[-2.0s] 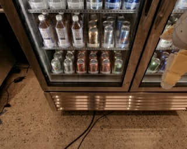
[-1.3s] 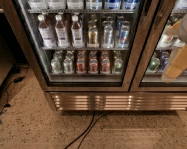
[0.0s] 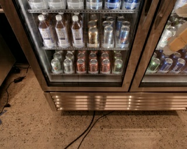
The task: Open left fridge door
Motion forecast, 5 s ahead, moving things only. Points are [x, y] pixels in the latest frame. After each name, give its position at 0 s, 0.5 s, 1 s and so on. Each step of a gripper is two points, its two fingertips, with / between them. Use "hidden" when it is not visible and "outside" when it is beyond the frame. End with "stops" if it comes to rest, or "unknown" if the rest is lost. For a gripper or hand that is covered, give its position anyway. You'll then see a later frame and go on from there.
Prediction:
robot gripper: [165, 52]/[176, 11] [163, 49]/[177, 12] [161, 43]/[174, 16] [160, 36]/[170, 21] [159, 32]/[166, 26] [160, 34]/[165, 29] [159, 29]/[163, 26] [158, 21]/[162, 19] [158, 18]/[161, 17] [157, 17]/[160, 16] [155, 16]/[157, 15]

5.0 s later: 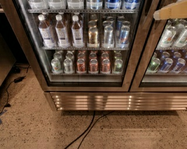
robot gripper: [155, 16]/[157, 15] [153, 16]/[156, 15] [150, 16]/[153, 14] [149, 16]/[152, 15] [150, 19]/[153, 17] [151, 19]/[153, 17] [146, 21]/[148, 19] [141, 20]/[144, 18] [143, 18]/[146, 16] [143, 17]/[146, 16] [146, 15]/[148, 13]

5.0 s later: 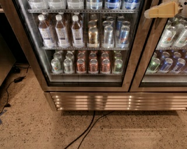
robot gripper: [146, 15]/[148, 13] [143, 17]/[146, 16] [137, 21]/[140, 20] [137, 21]/[140, 20] [137, 21]/[140, 19] [138, 20]/[141, 18] [139, 20]/[142, 18] [140, 19]/[143, 18] stops

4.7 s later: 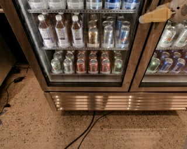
robot gripper: [140, 20]/[143, 18] [139, 18]/[142, 16] [139, 17]/[142, 15] [140, 16]/[142, 15] [140, 16]/[143, 14] [141, 15]/[143, 14] [141, 14]/[144, 13] [143, 13]/[146, 11] [145, 12]/[147, 11] stops

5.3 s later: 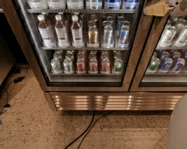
steel-framed glass fridge door: [83, 42] [83, 42] [83, 42] [84, 43] [84, 43] [85, 43] stops
robot gripper: [145, 11]/[147, 10] [145, 11]/[148, 10] [146, 12]/[148, 11] [146, 13]/[148, 11] [146, 14]/[149, 13] [147, 15]/[149, 13] [148, 16]/[150, 14] [149, 16]/[151, 14] stops

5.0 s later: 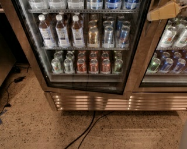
steel-framed glass fridge door: [86, 44] [86, 44] [86, 44] [86, 44] [86, 45] [87, 45] [88, 46] [90, 47] [90, 48] [91, 48] [92, 49]

